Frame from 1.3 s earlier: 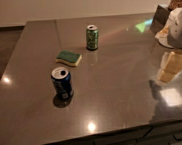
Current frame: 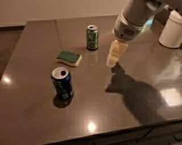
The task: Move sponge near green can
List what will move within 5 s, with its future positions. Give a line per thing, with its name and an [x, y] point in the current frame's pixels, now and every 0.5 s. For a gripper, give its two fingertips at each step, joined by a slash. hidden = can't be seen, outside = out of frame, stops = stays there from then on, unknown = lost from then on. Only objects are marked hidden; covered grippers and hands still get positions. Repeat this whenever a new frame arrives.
green and yellow sponge: [69, 58] [69, 58] [69, 58] [69, 58] [69, 58] [67, 60] [69, 59] [76, 57] [82, 54] [84, 54] [85, 53]
robot gripper: [110, 66]/[111, 52] [96, 68]/[97, 54] [82, 71]/[84, 56] [78, 72]/[80, 57] [73, 73]/[76, 58] [72, 70]/[75, 59] [74, 68]/[78, 59] [81, 65]/[84, 56] [86, 62]/[90, 54] [88, 61]/[92, 53] [89, 60]/[92, 52]

